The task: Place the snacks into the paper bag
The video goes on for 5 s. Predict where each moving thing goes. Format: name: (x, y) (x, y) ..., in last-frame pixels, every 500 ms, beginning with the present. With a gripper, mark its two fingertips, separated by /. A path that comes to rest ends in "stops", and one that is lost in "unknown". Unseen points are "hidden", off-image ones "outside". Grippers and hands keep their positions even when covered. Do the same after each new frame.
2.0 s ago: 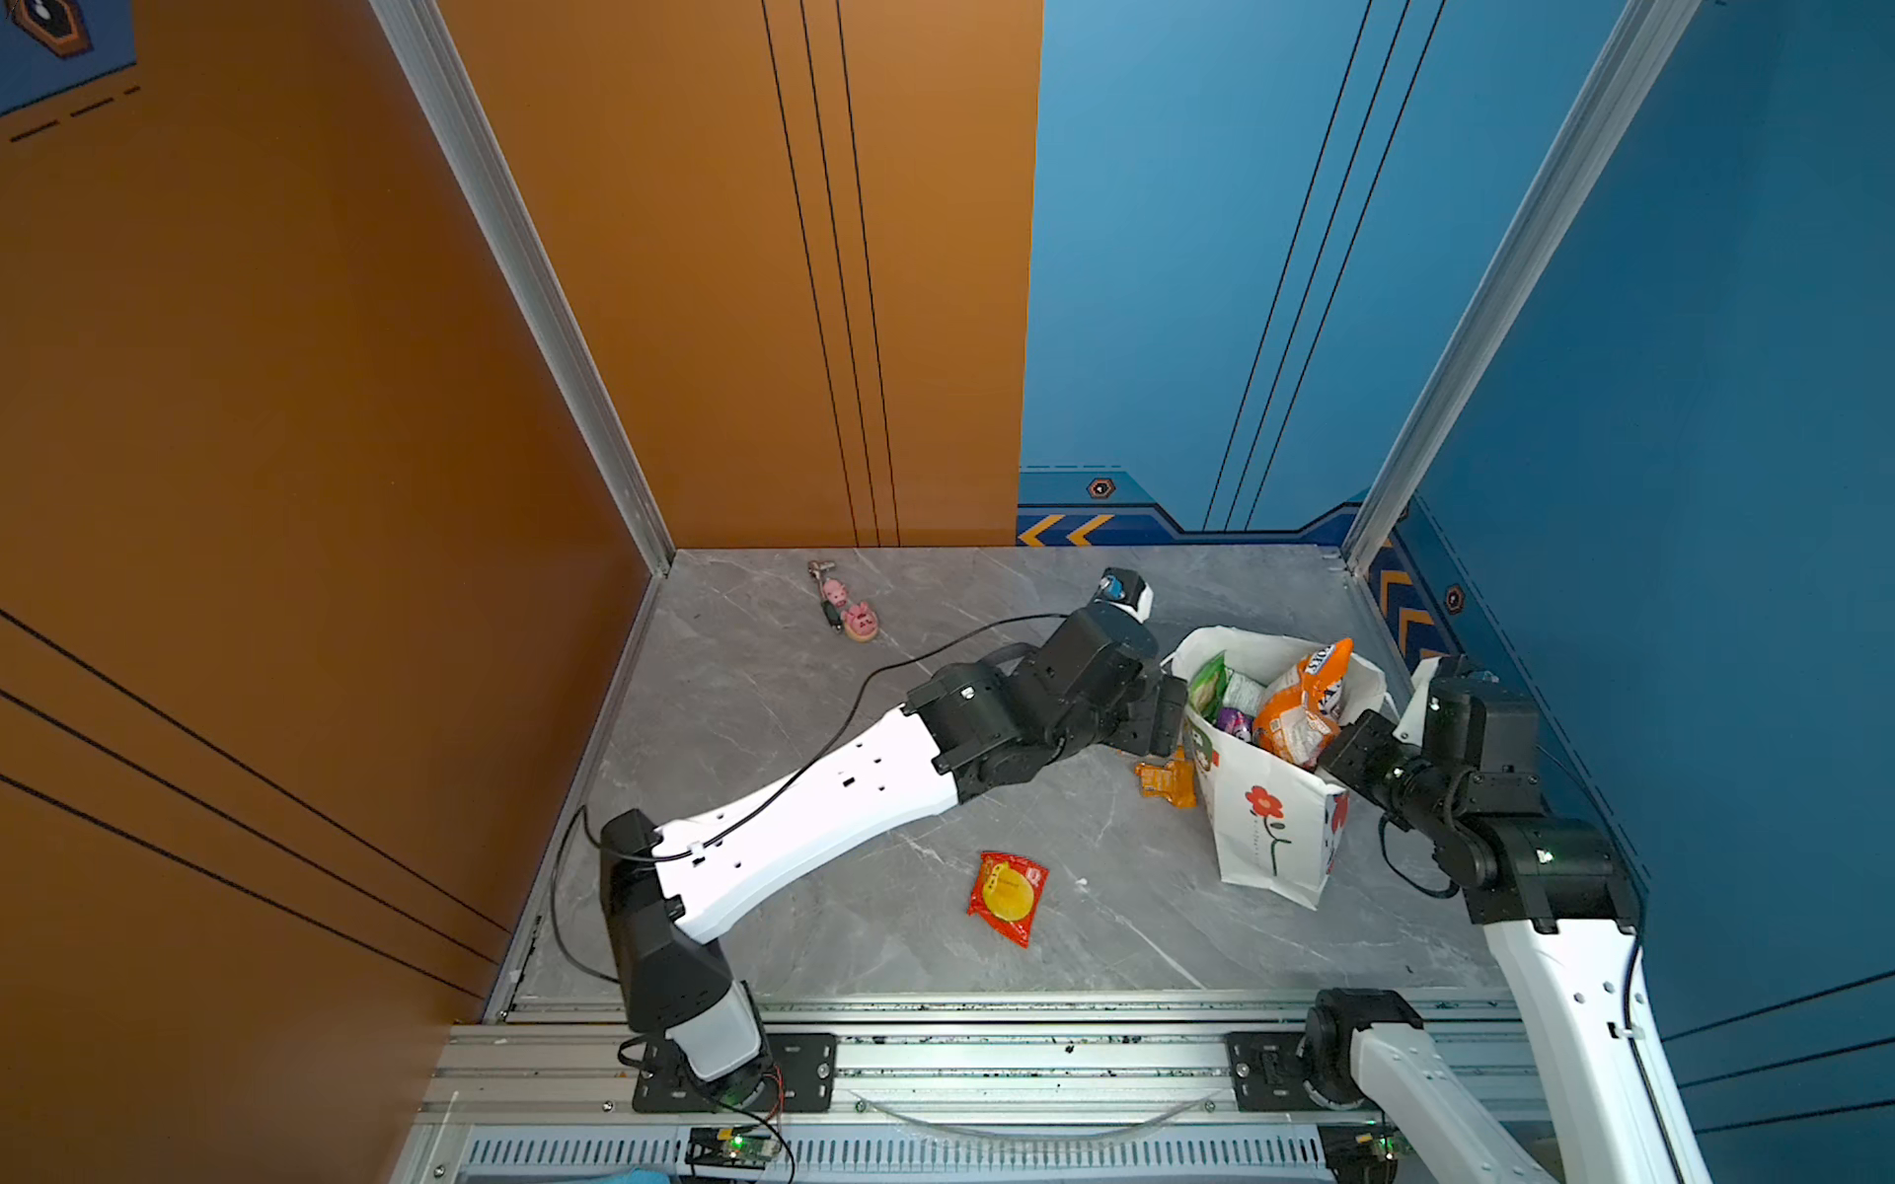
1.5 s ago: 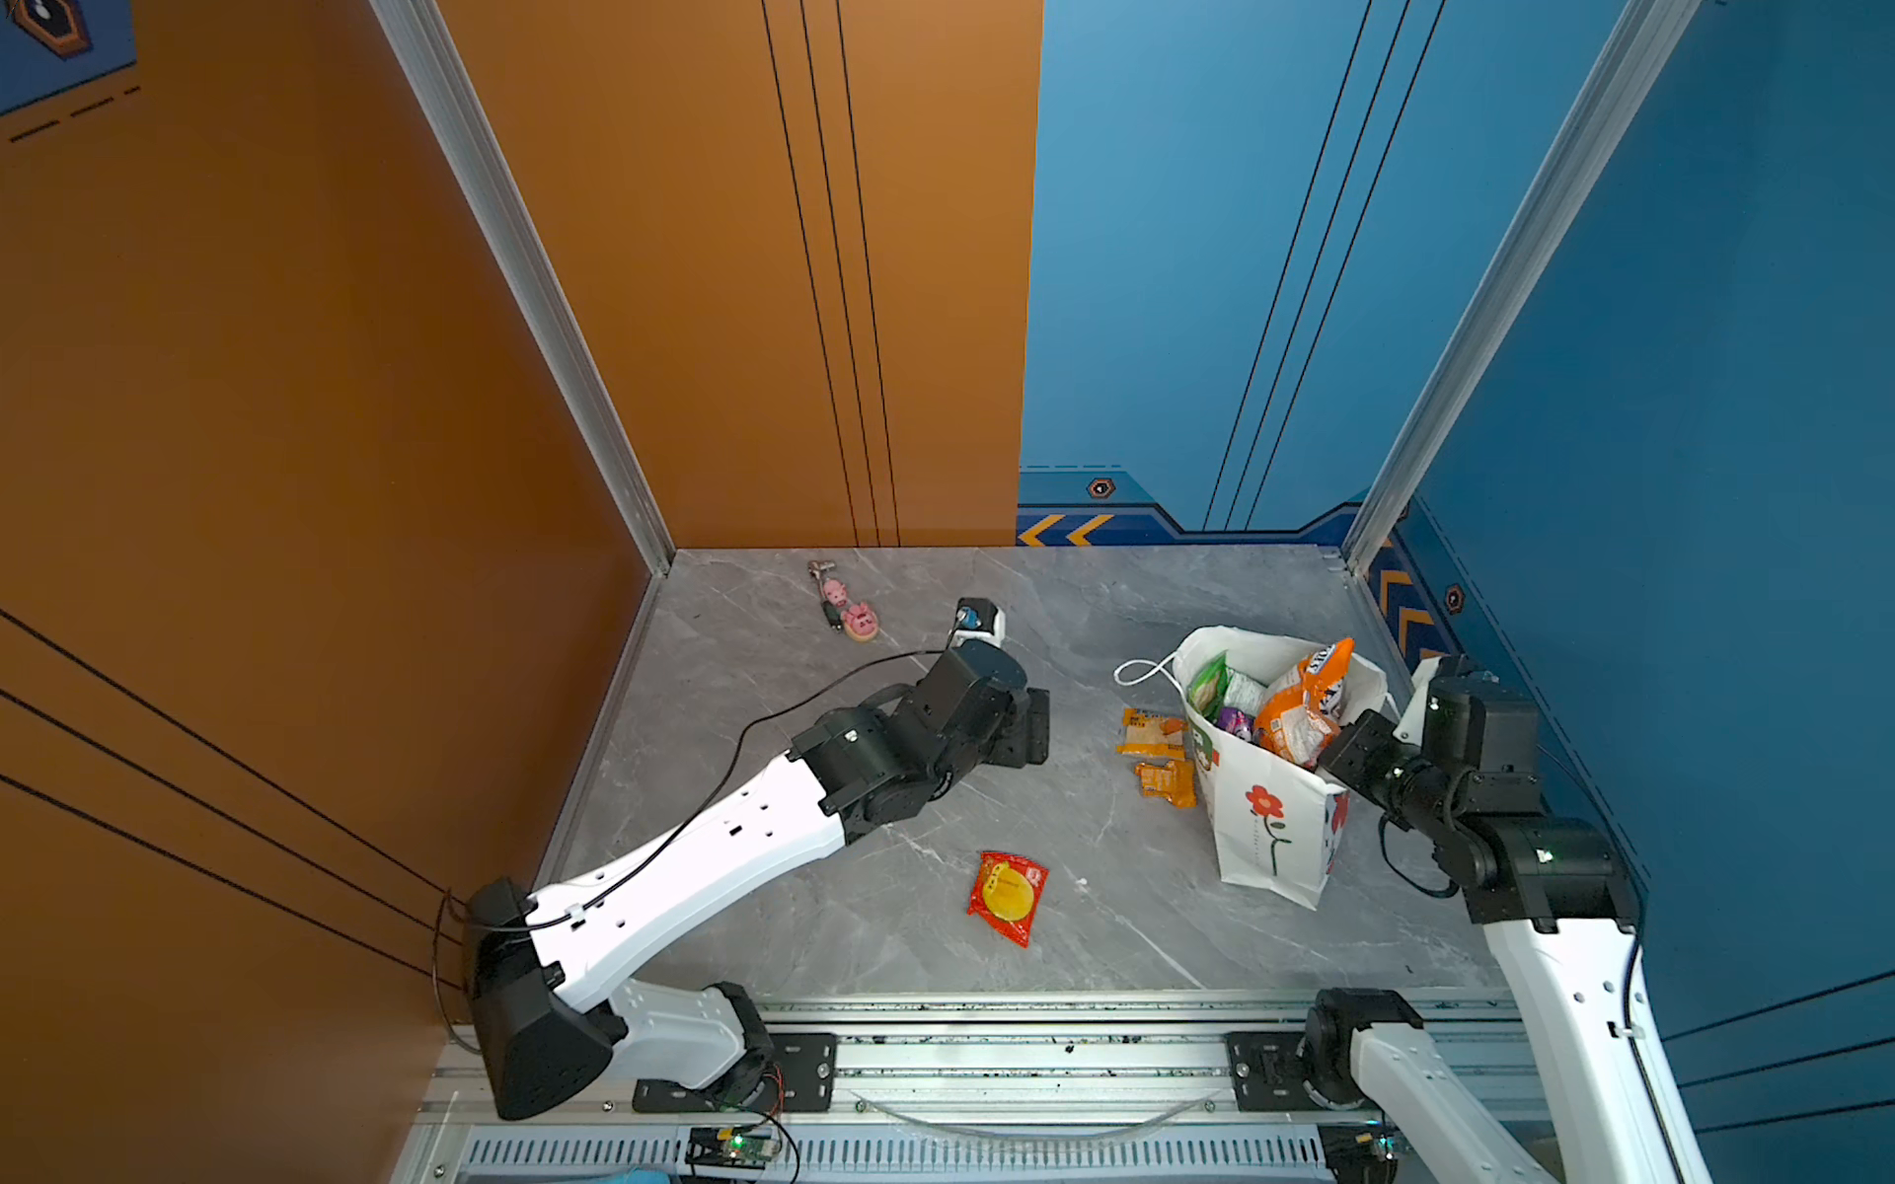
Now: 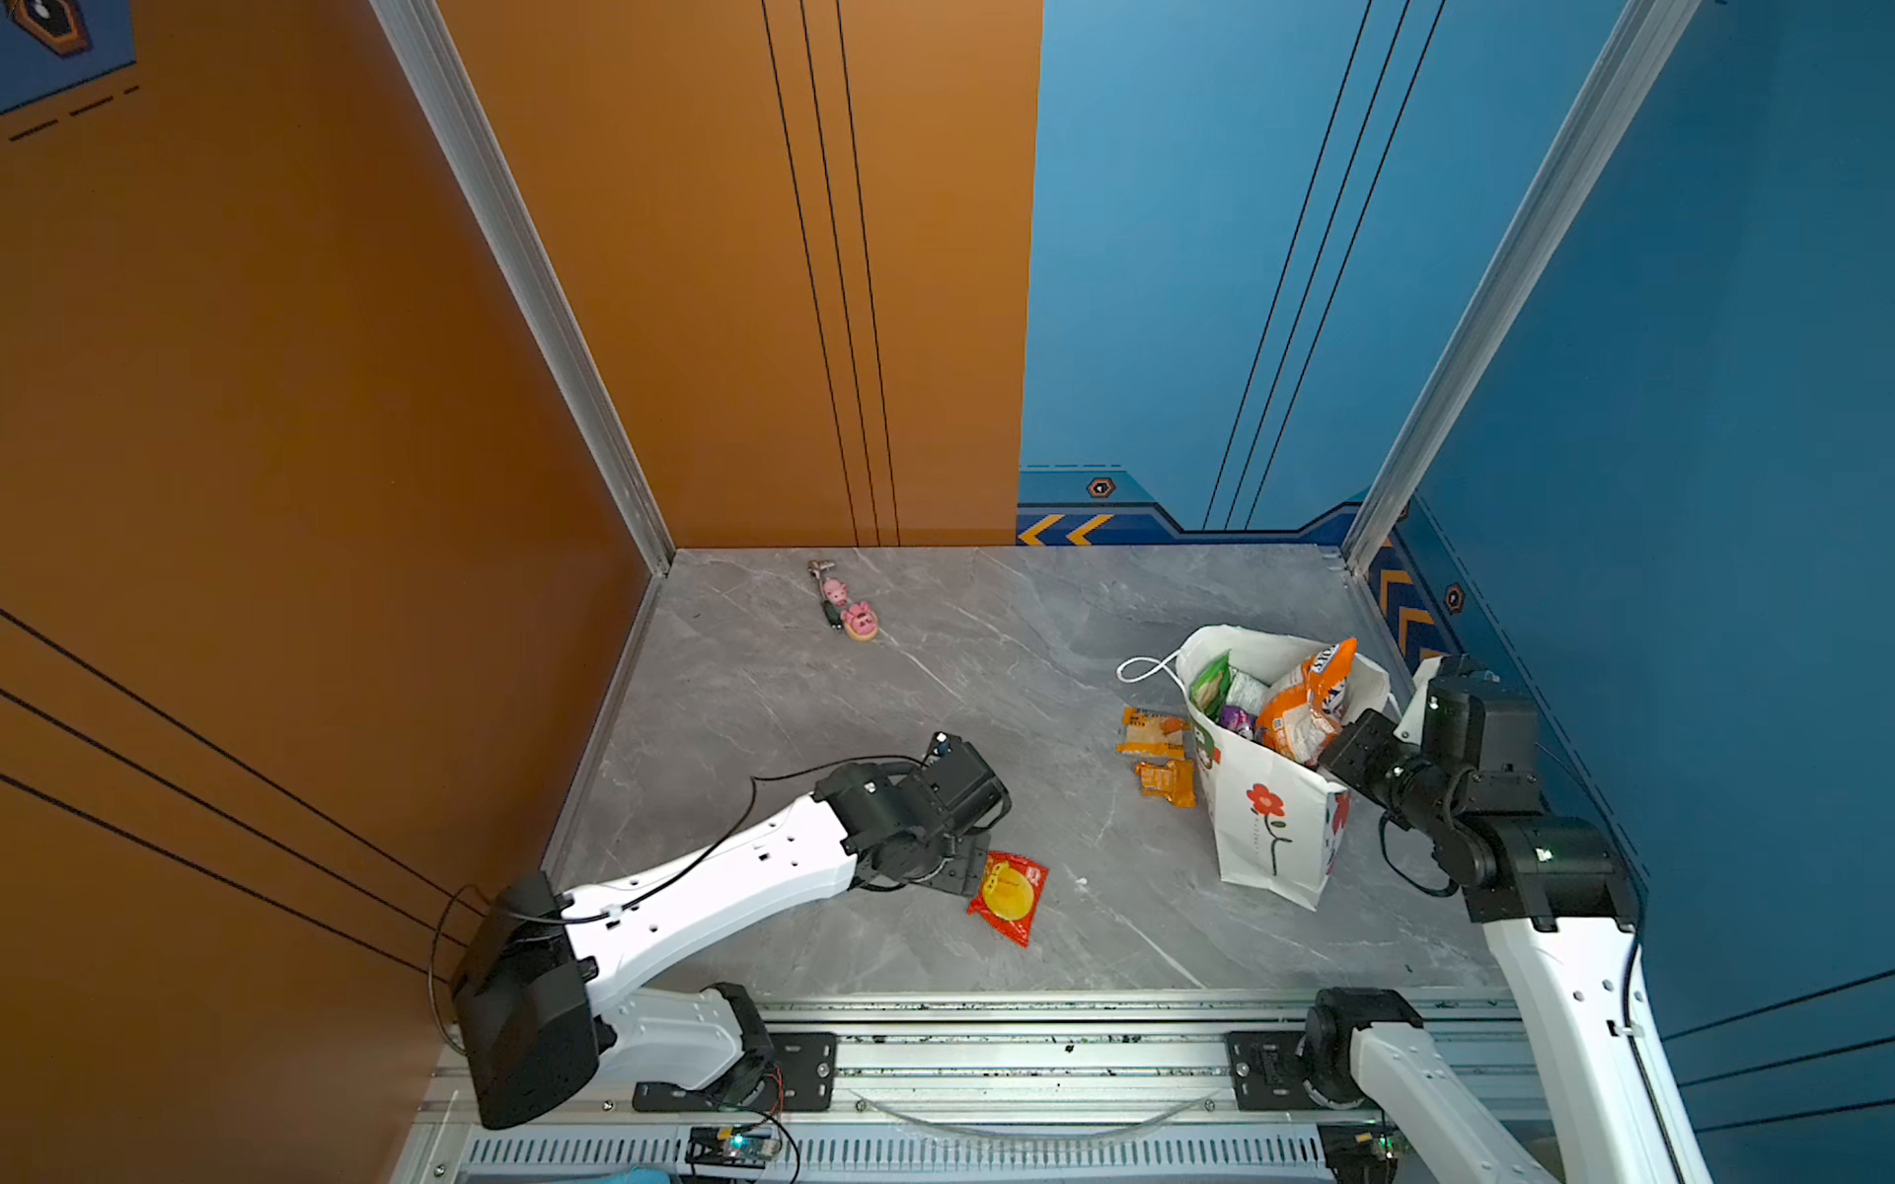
red and yellow snack packet: (1007, 894) (1007, 894) (1007, 894) (1007, 894) (1001, 888) (988, 855) (972, 805) (992, 755) (1066, 702) (1140, 650) (1202, 649)
robot's left gripper: (902, 849)/(970, 865) (943, 878)/(1001, 893) (971, 895)/(1011, 904) (993, 899)/(1008, 902) (993, 893)/(1000, 895) (974, 854)/(980, 854) (952, 827)/(958, 828) (954, 749)/(960, 749) (1000, 690)/(1007, 691) (1113, 652)/(1119, 653) (1179, 649)/(1186, 651)

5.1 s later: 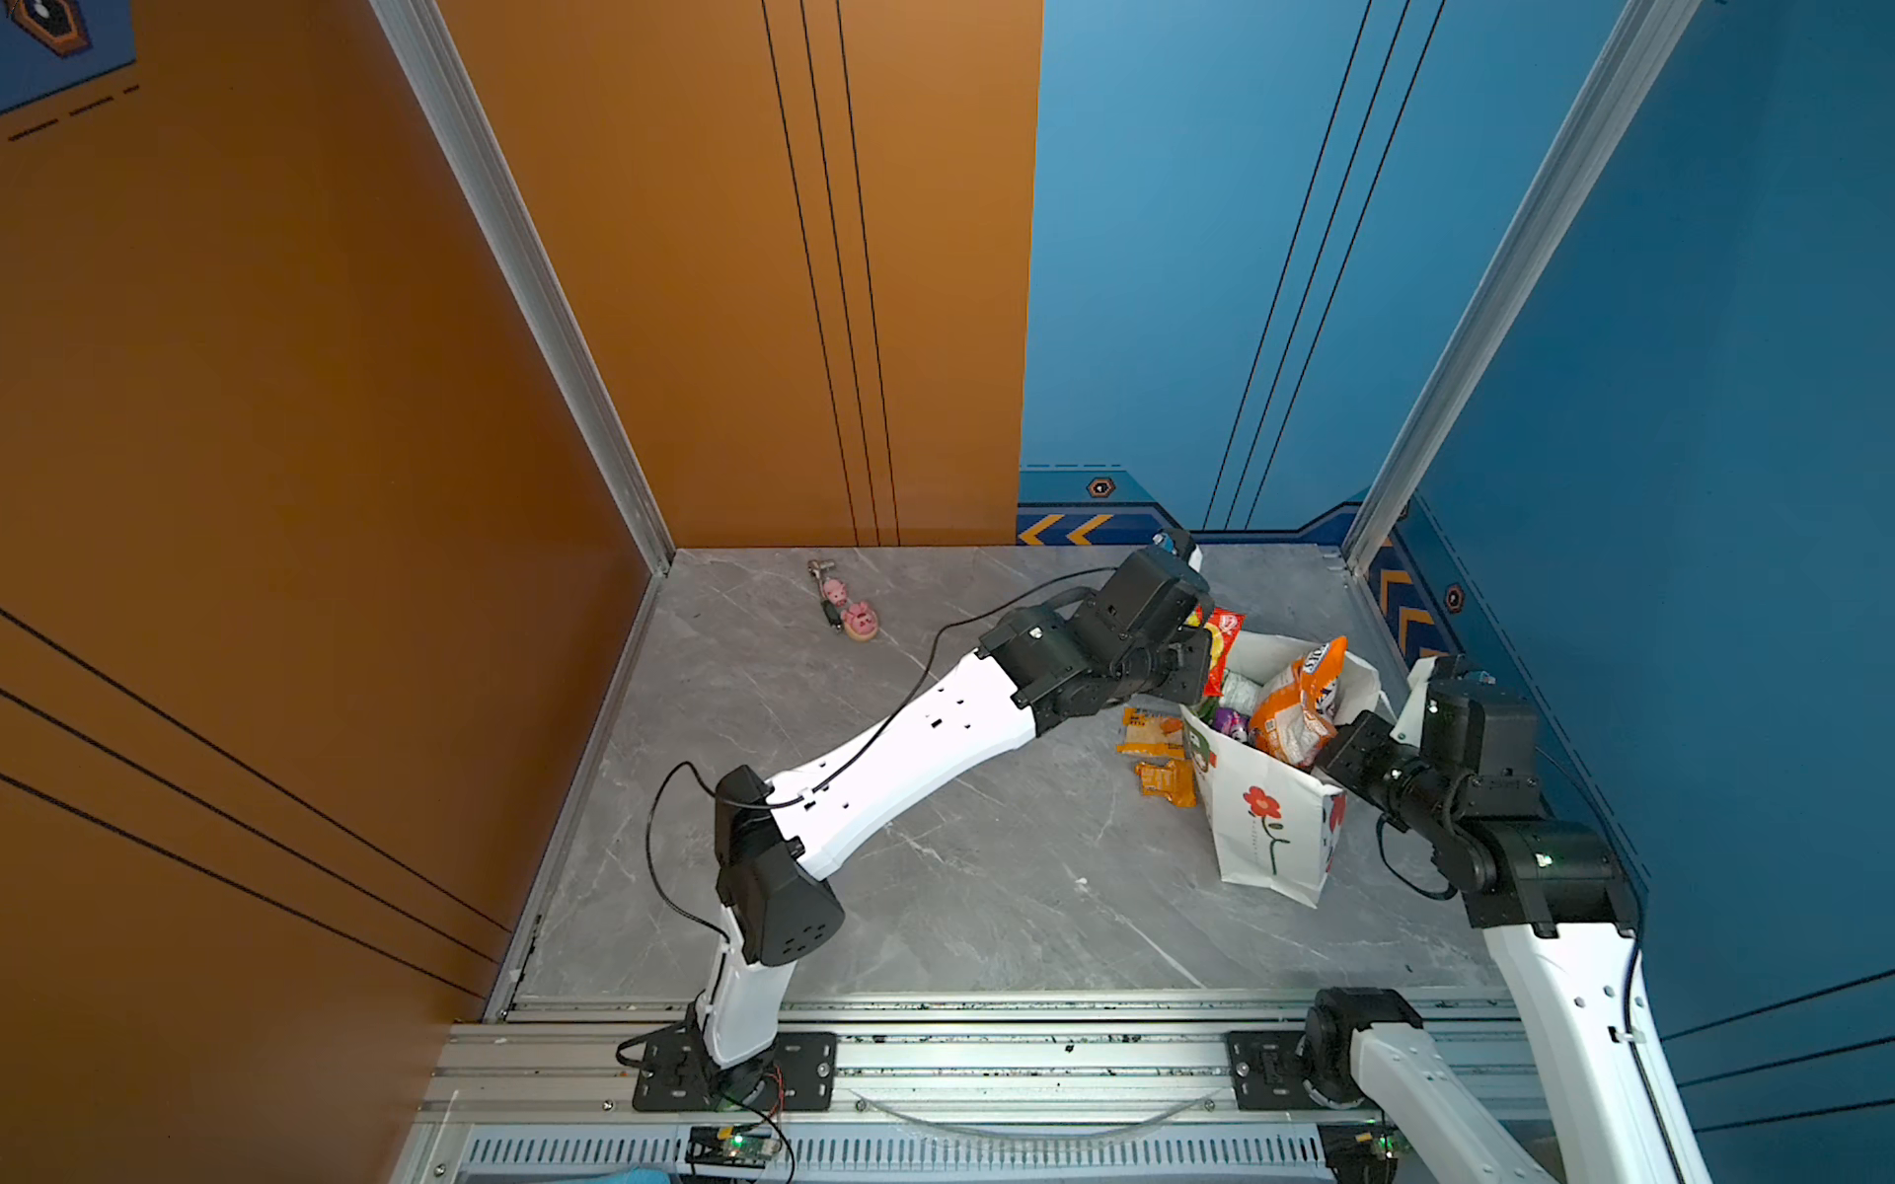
red and yellow snack packet: (1214, 651) (1243, 672) (1267, 693) (1257, 705) (1237, 707) (1232, 707) (1229, 707) (1232, 708) (1233, 711) (1238, 713) (1250, 716)
robot's left gripper: (1190, 654)/(1197, 655) (1220, 671)/(1227, 672) (1239, 693)/(1245, 695) (1218, 692)/(1265, 704) (1164, 652)/(1233, 679) (1062, 657)/(1134, 686) (944, 716)/(1009, 725) (999, 746)/(1058, 748) (1072, 738)/(1128, 735) (1126, 736)/(1183, 739) (1149, 733)/(1205, 741)

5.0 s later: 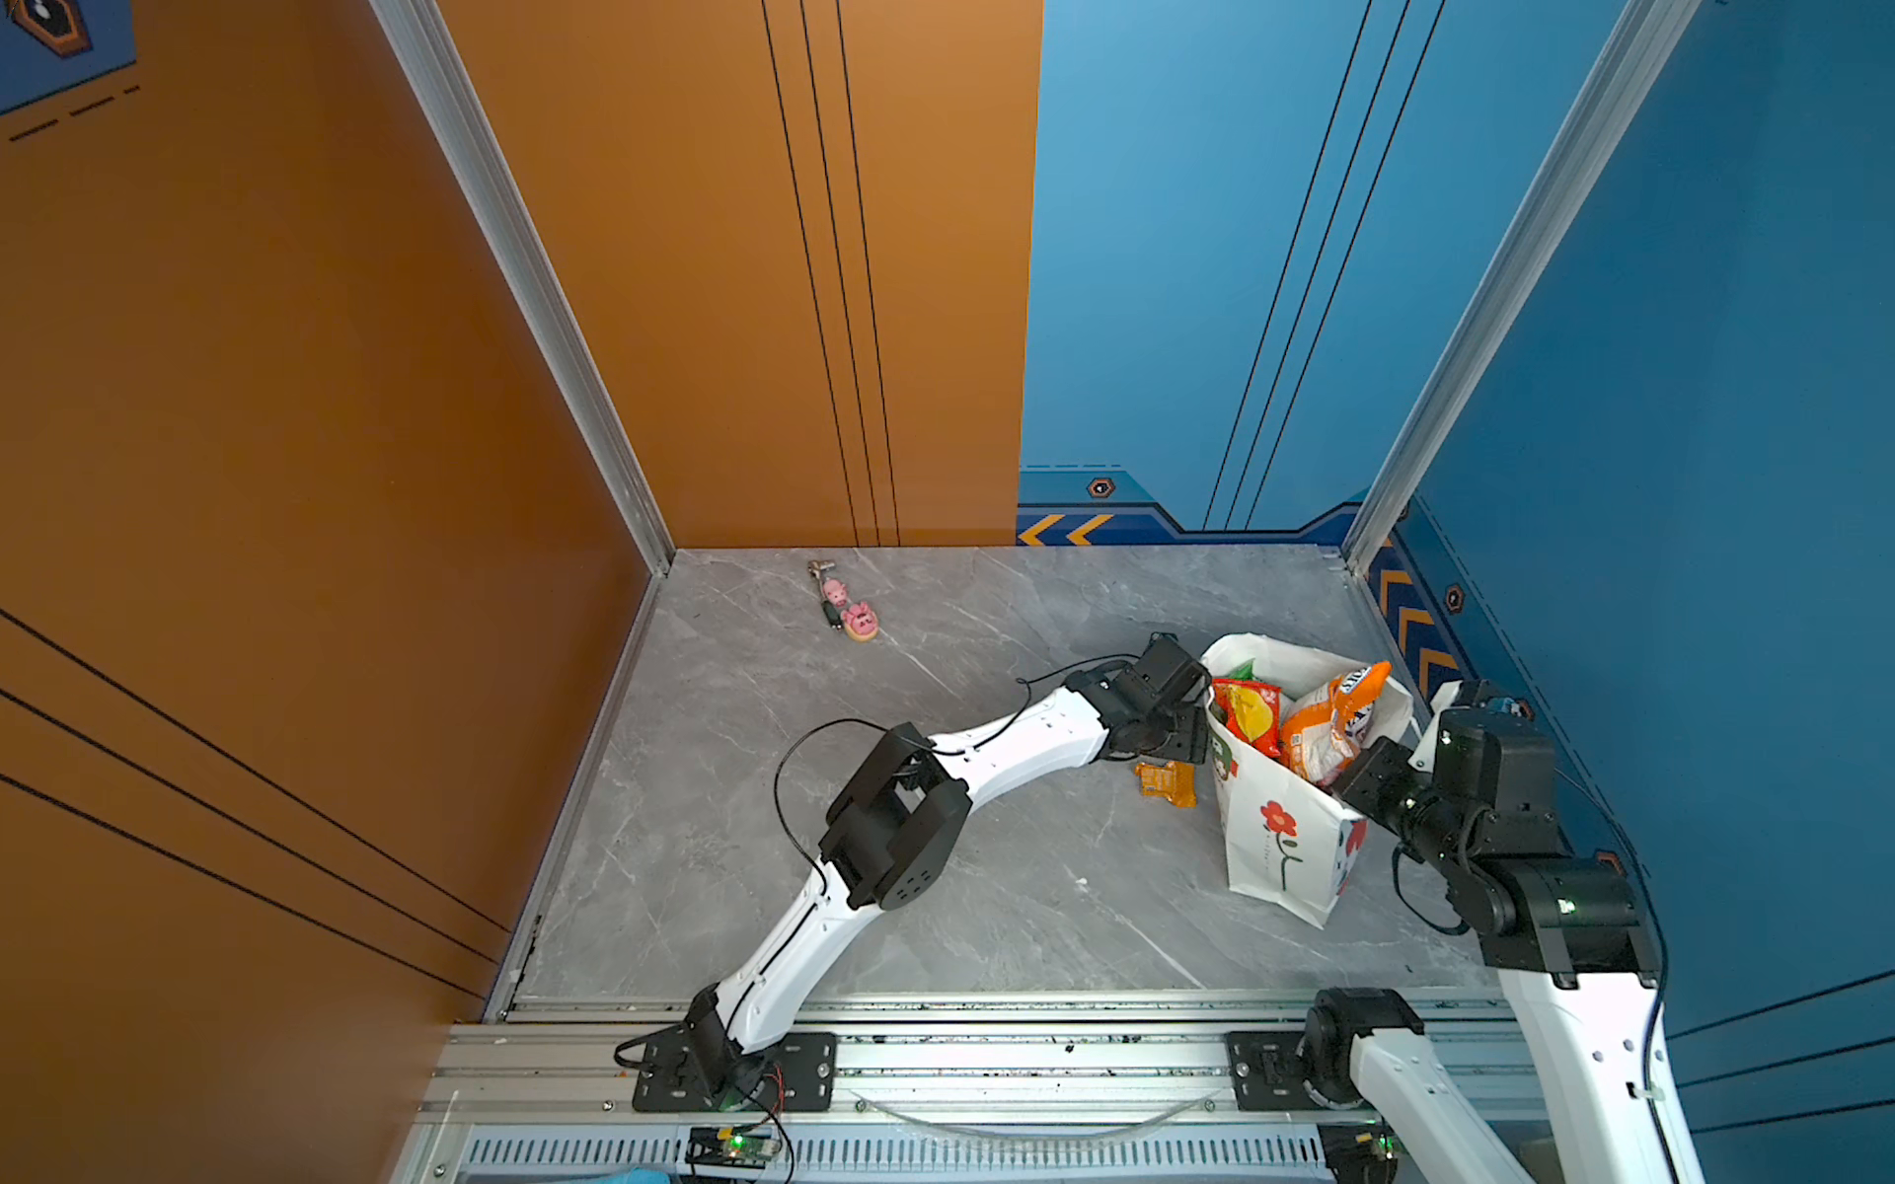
small orange snack packet: hidden hidden hidden hidden hidden hidden hidden hidden hidden (1036, 688) (1122, 648)
robot's left gripper: (1149, 733)/(1205, 741) (1156, 727)/(1204, 736) (1151, 735)/(1165, 738) (1136, 729)/(1140, 729) (1105, 724)/(1107, 724) (1069, 732)/(1071, 732) (1032, 744)/(1034, 744) (1002, 768)/(1004, 767) (988, 755)/(990, 755) (1021, 688)/(1024, 688) (1114, 651)/(1116, 652)

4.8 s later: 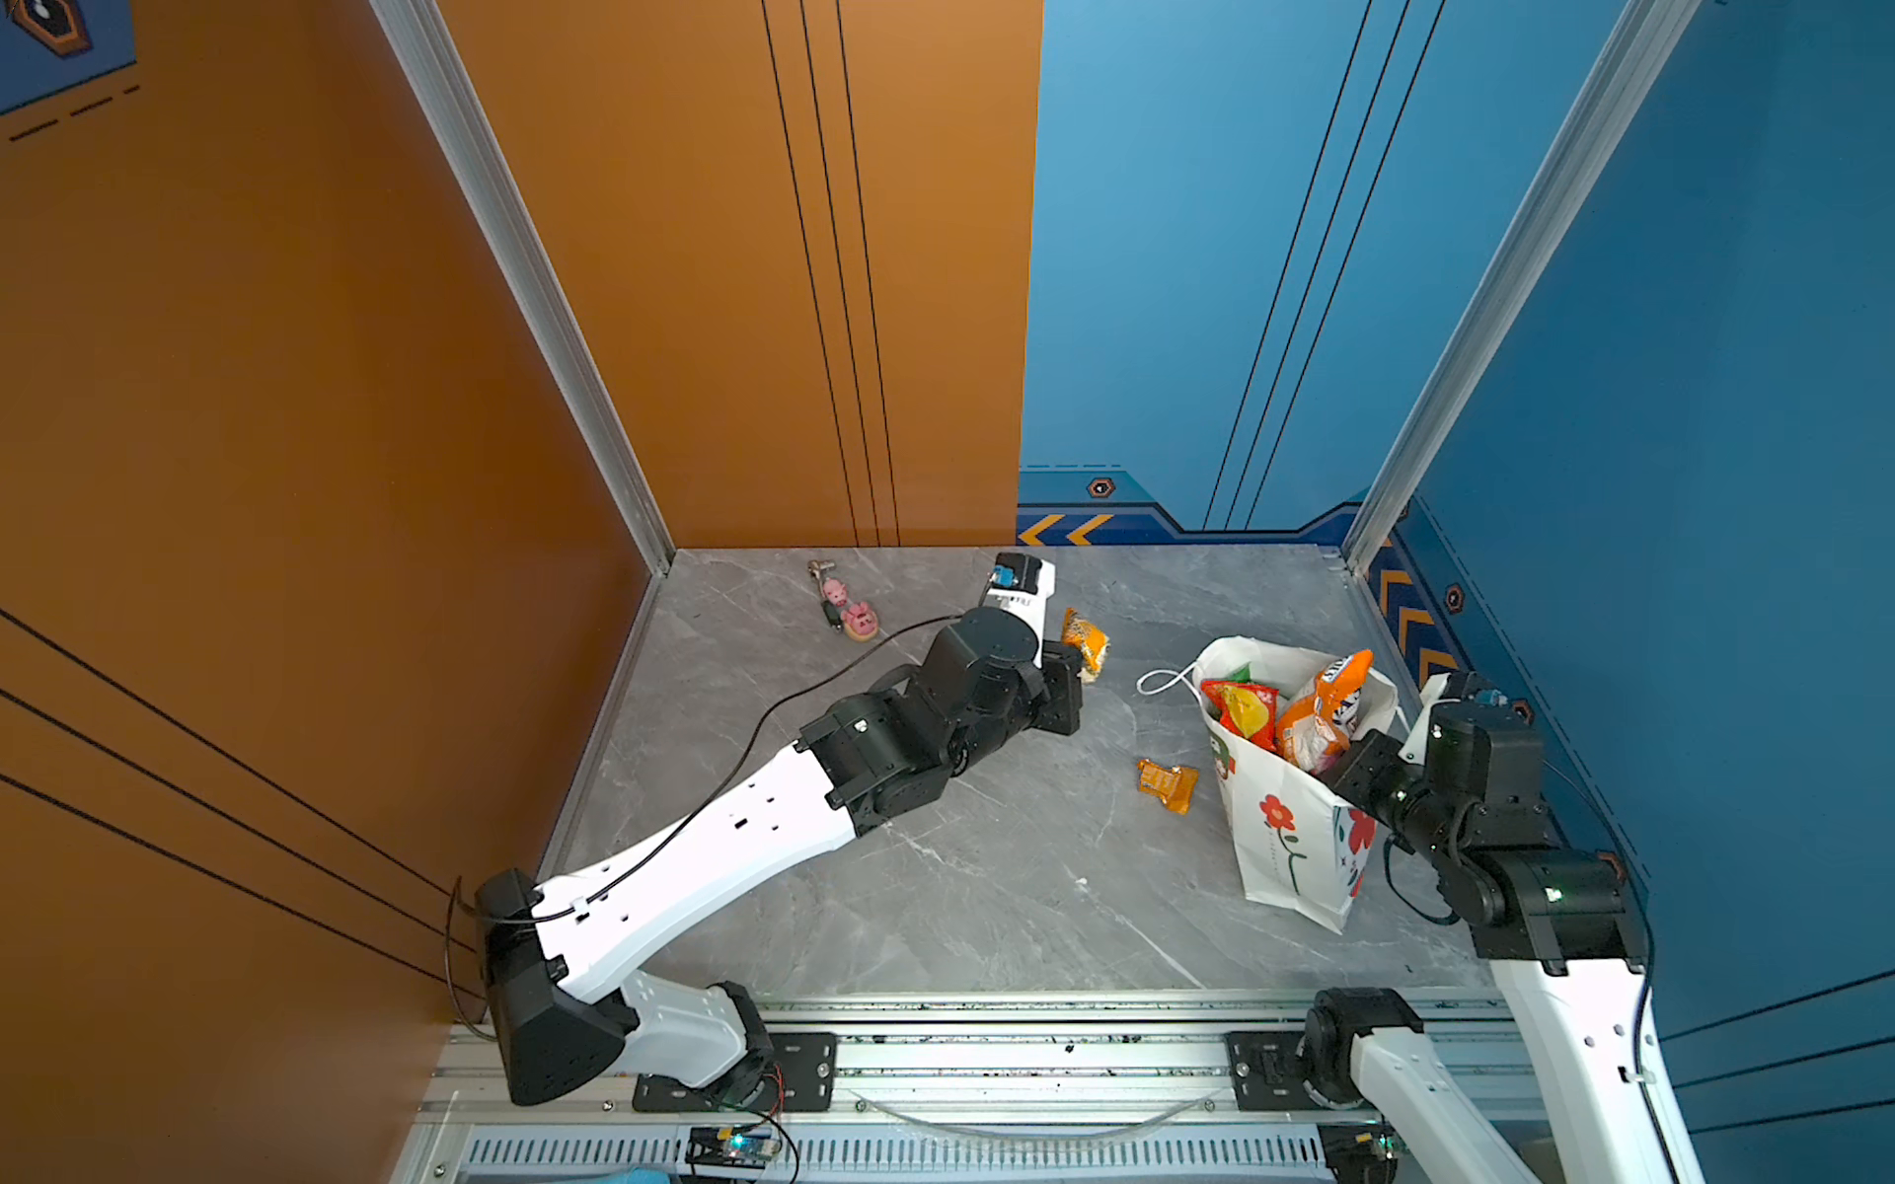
red and yellow snack packet: (1243, 713) (1243, 717) (1243, 721) (1243, 724) hidden (1247, 725) (1245, 724) (1226, 719) (1170, 705) (1162, 686) (1185, 677)
small orange snack packet: (1084, 645) (1179, 652) (1264, 667) (1279, 690) (1280, 712) (1268, 724) (1260, 727) (1240, 725) (1186, 719) (1187, 717) (1212, 712)
small orange snack packet: (1167, 784) (1167, 784) (1167, 784) (1167, 784) (1167, 784) (1167, 784) (1167, 784) (1167, 784) (1127, 777) (1066, 765) (1063, 764)
white paper bag with flower print: (1297, 776) (1297, 777) (1297, 778) (1297, 780) (1297, 781) (1297, 781) (1295, 780) (1275, 770) (1212, 742) (1194, 727) (1215, 725)
robot's left gripper: (1079, 655)/(1082, 655) (1179, 646)/(1181, 647) (1256, 667)/(1259, 668) (1266, 690)/(1269, 691) (1236, 693)/(1290, 708) (1198, 663)/(1257, 681) (1155, 669)/(1208, 680) (1196, 686)/(1196, 686) (1111, 669)/(1111, 669) (1118, 664)/(1118, 664) (1092, 661)/(1149, 668)
robot's right gripper: (1347, 748)/(1349, 749) (1346, 748)/(1347, 749) (1345, 749)/(1347, 750) (1345, 750)/(1346, 751) (1345, 751)/(1346, 752) (1345, 751)/(1346, 752) (1345, 752)/(1346, 752) (1333, 743)/(1335, 744) (1256, 711)/(1257, 712) (1258, 714)/(1259, 714) (1290, 720)/(1290, 721)

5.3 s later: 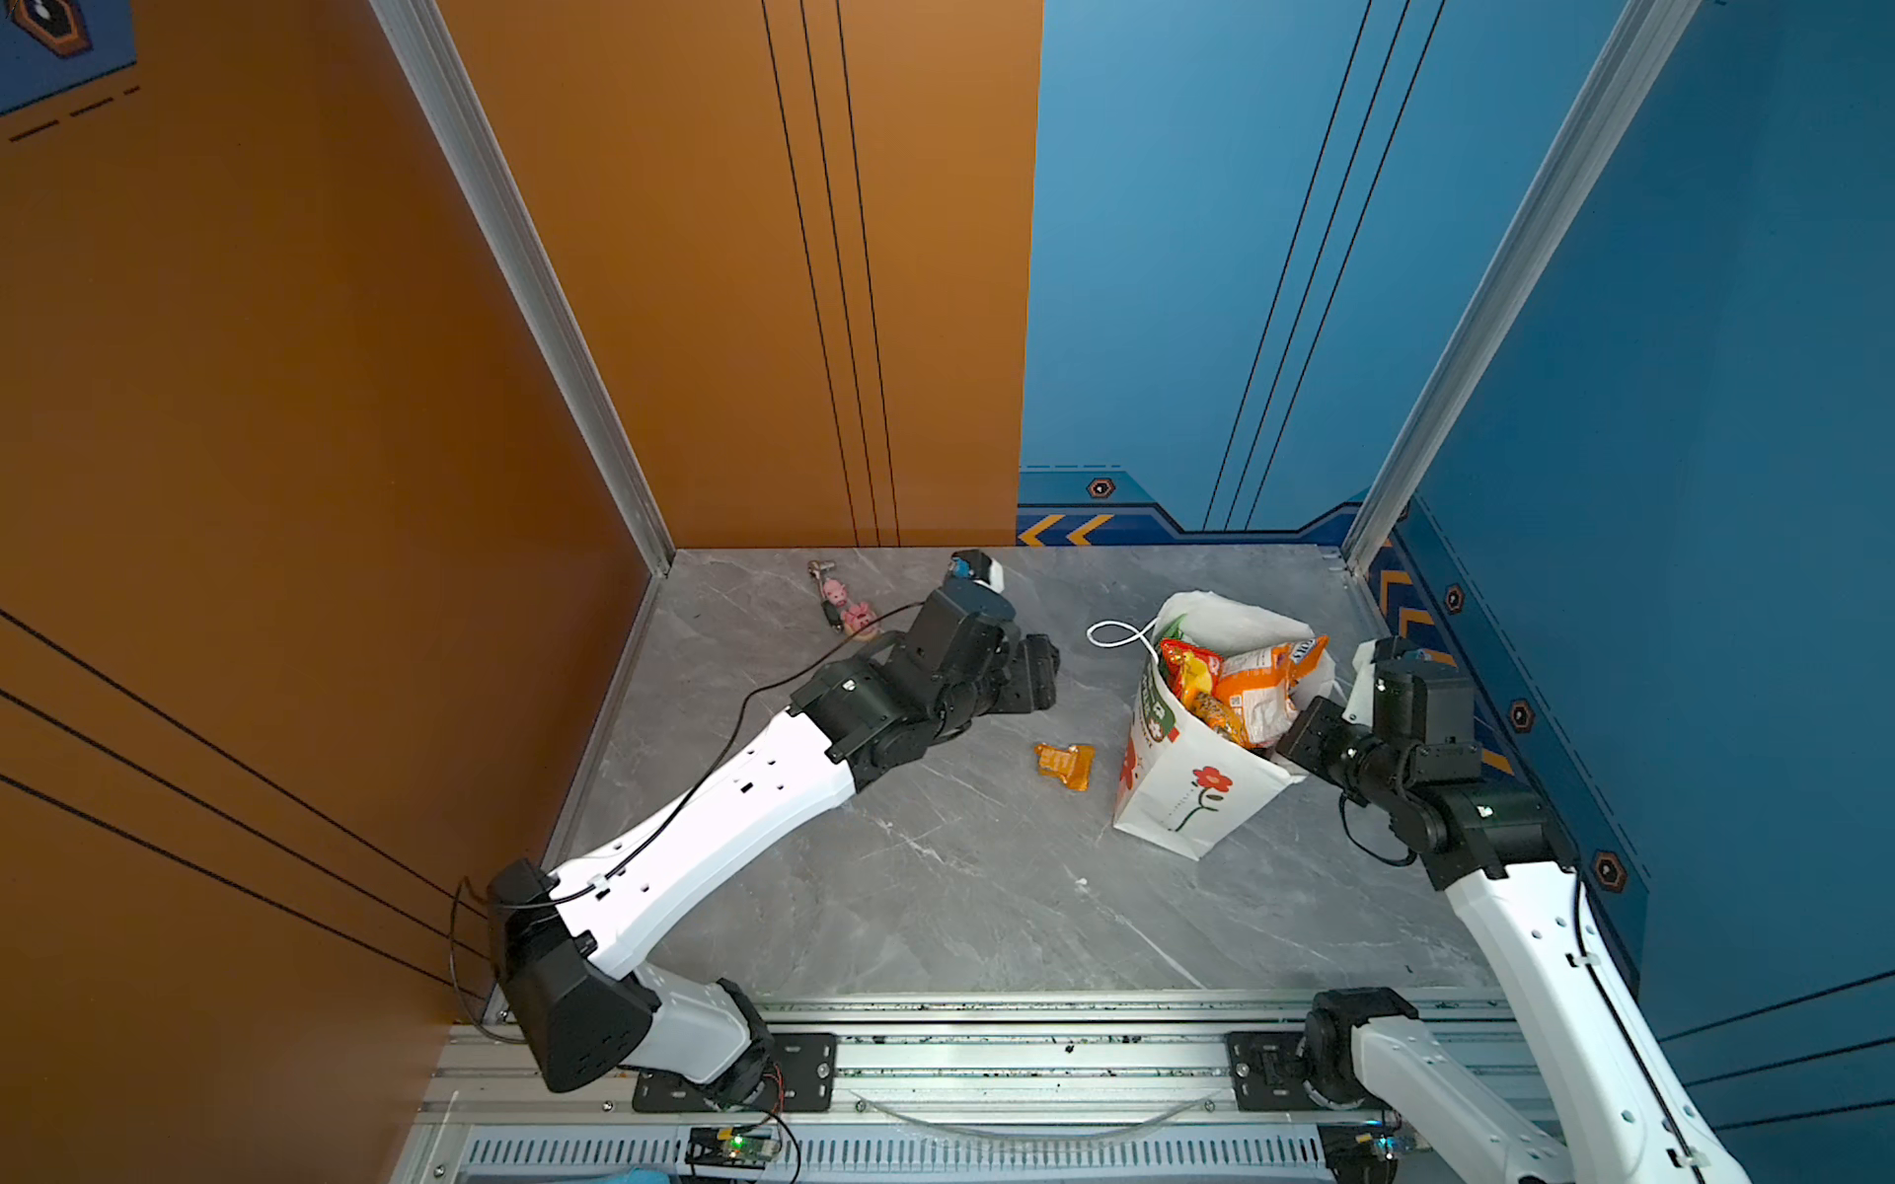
small orange snack packet: (1063, 764) (1063, 764) (1063, 764) (1063, 764) (1057, 766) (1048, 770) (1031, 757) (1072, 709) (1186, 647) (1264, 648) (1260, 673)
robot's left gripper: (995, 661)/(1057, 658) (963, 724)/(1026, 718) (1011, 742)/(1076, 744) (1022, 759)/(1074, 764) (1035, 763)/(1064, 765) (1018, 769)/(1047, 770) (992, 759)/(1024, 760) (999, 700)/(1034, 704) (1133, 631)/(1172, 641) (1216, 631)/(1255, 643) (1211, 658)/(1248, 671)

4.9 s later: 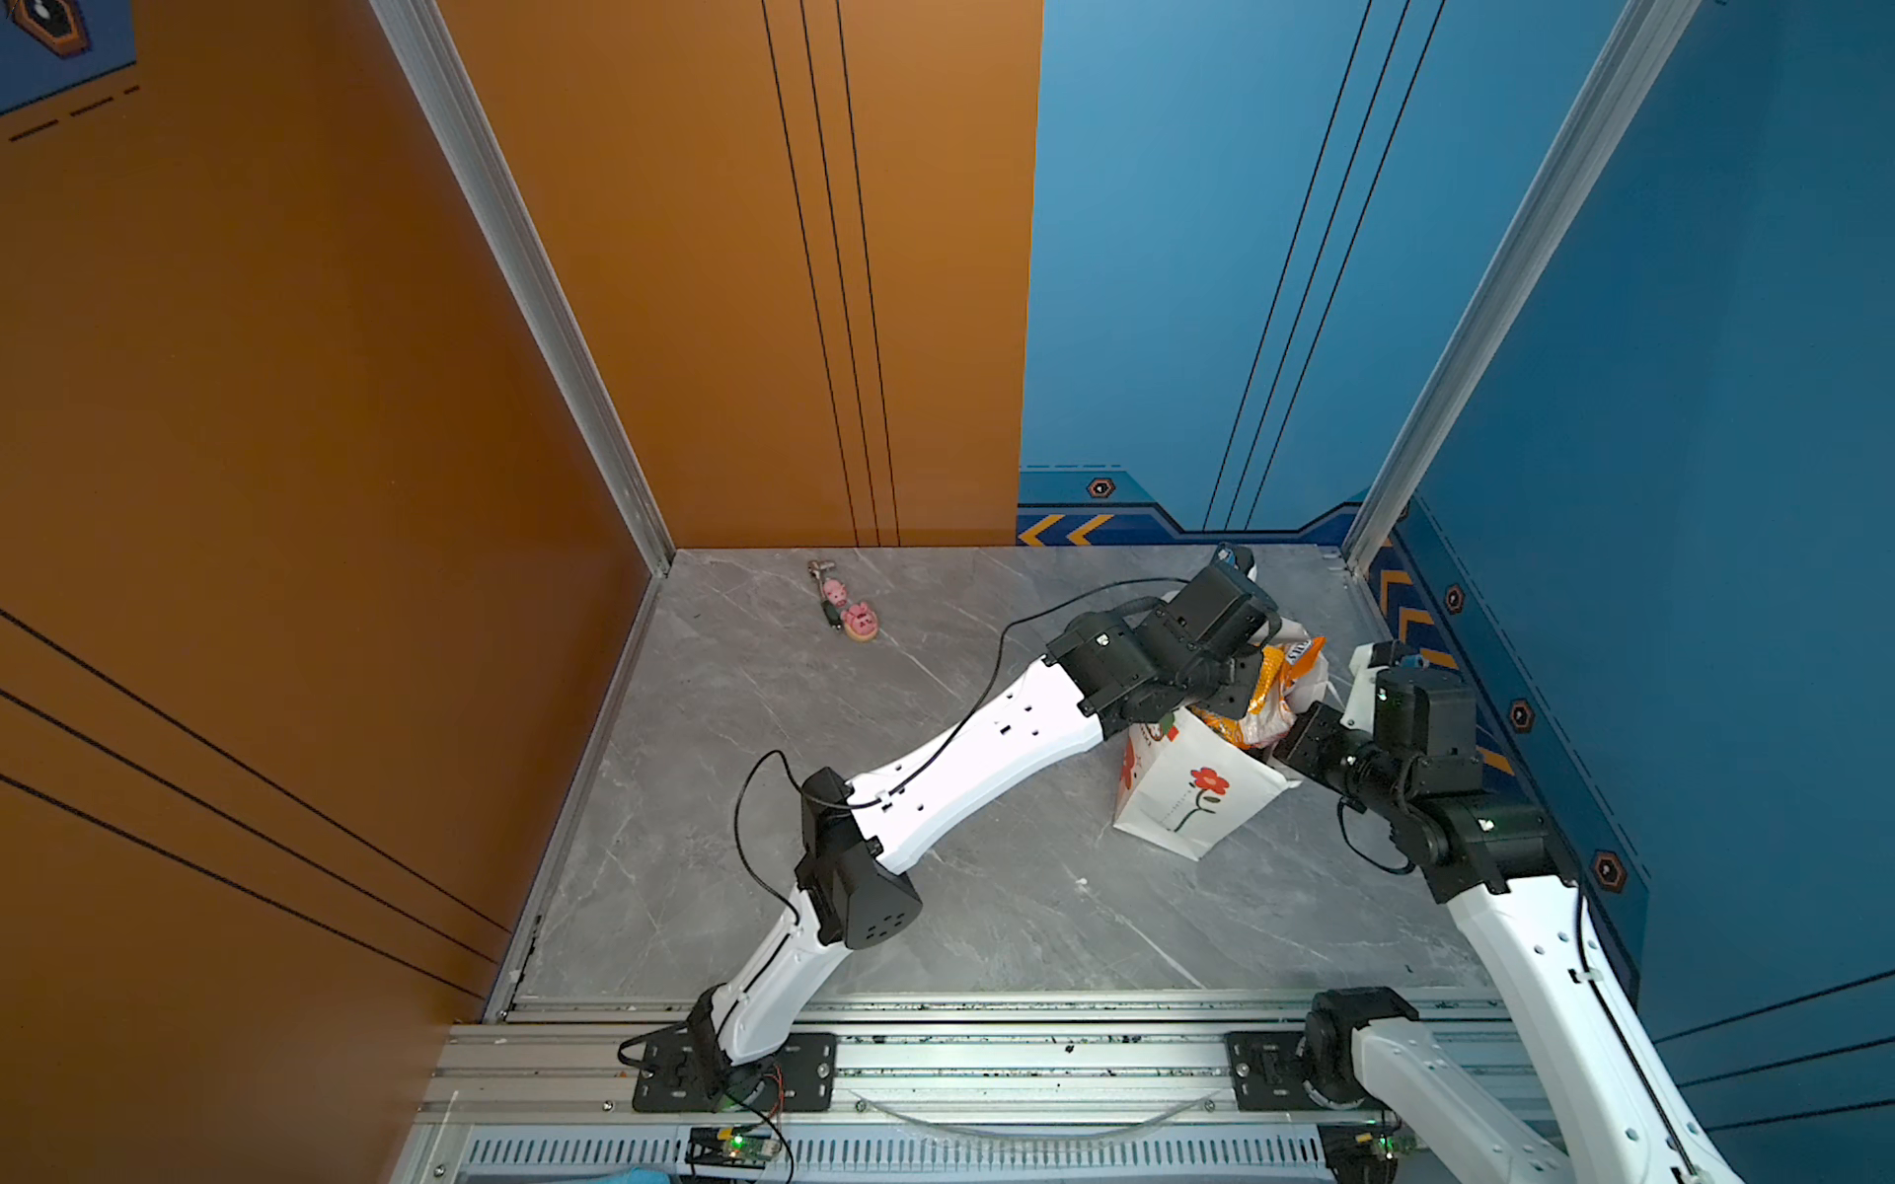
small orange snack packet: (1217, 719) (1217, 719) (1211, 716) (1190, 704) (1152, 678) (1087, 674) (1023, 670) stops
small orange snack packet: (1261, 672) (1255, 678) (1223, 681) (1208, 672) (1170, 648) (1100, 646) (1030, 643) (1014, 644) stops
white paper bag with flower print: (1217, 725) (1217, 725) (1214, 725) (1202, 725) (1175, 696) (1108, 689) (1041, 682) stops
robot's left gripper: (1211, 658)/(1249, 671) (1194, 653)/(1263, 676) (1110, 611)/(1176, 623) (1120, 637)/(1140, 639) (1100, 623)/(1100, 623) (977, 615)/(978, 615) (947, 626)/(957, 624) (928, 626)/(981, 614) (910, 606)/(989, 593) (736, 700)/(824, 690) (709, 760)/(786, 751)
robot's right gripper: (1284, 723)/(1285, 723) (1281, 722)/(1282, 722) (1276, 722)/(1277, 722) (1259, 712)/(1260, 713) (1225, 668)/(1226, 669) (1125, 647)/(1127, 648) (1085, 618)/(1114, 621) (1138, 578)/(1191, 588) (1177, 591)/(1240, 603) (1286, 668)/(1373, 698) (1250, 730)/(1330, 743)

